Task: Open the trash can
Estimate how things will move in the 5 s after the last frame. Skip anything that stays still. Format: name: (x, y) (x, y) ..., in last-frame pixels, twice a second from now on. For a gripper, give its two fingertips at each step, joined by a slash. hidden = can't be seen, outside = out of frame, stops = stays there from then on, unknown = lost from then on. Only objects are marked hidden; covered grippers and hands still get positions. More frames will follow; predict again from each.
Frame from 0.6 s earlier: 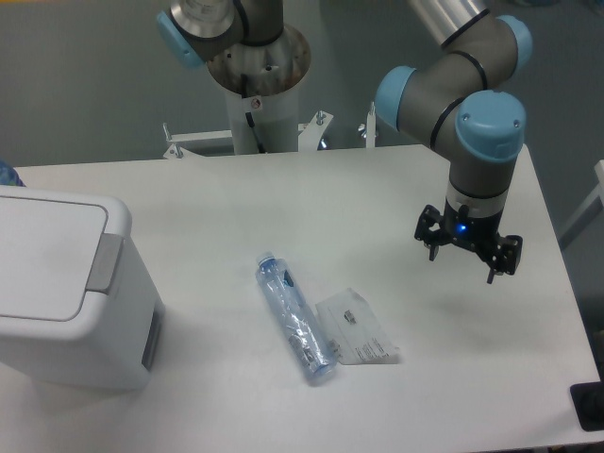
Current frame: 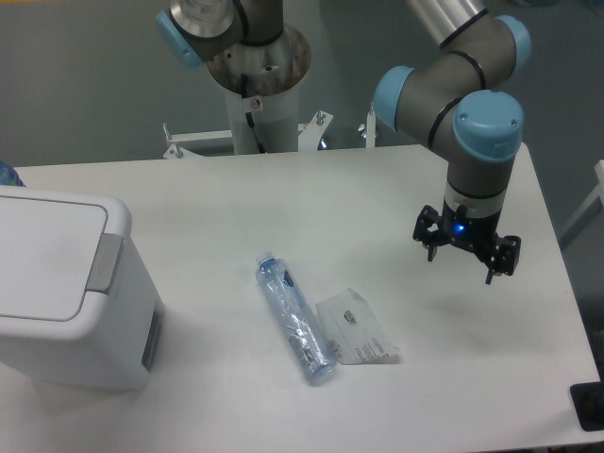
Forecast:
gripper: (489, 278)/(435, 257) (478, 279)/(421, 266) (453, 288)/(391, 286) (414, 307)/(344, 310) (339, 315)/(265, 312) (317, 312)/(243, 309) (267, 314)/(192, 311) (200, 283)/(124, 275) (183, 281)/(108, 271) (185, 283)/(111, 274) (187, 283)/(113, 274)

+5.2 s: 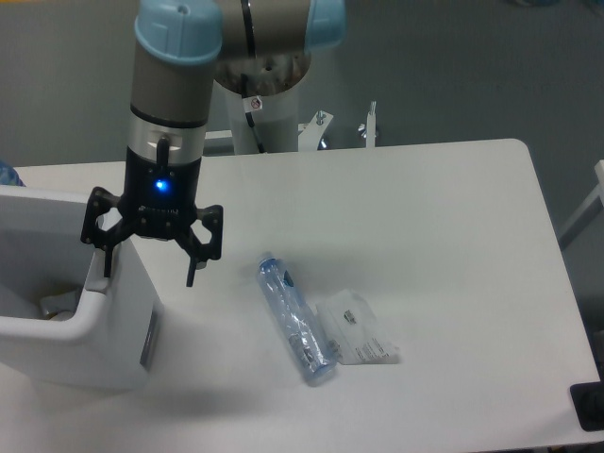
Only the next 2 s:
gripper: (186, 281)/(112, 272) (270, 279)/(196, 278) (401, 278)/(333, 279) (460, 276)/(396, 269) (488, 260)/(430, 245)

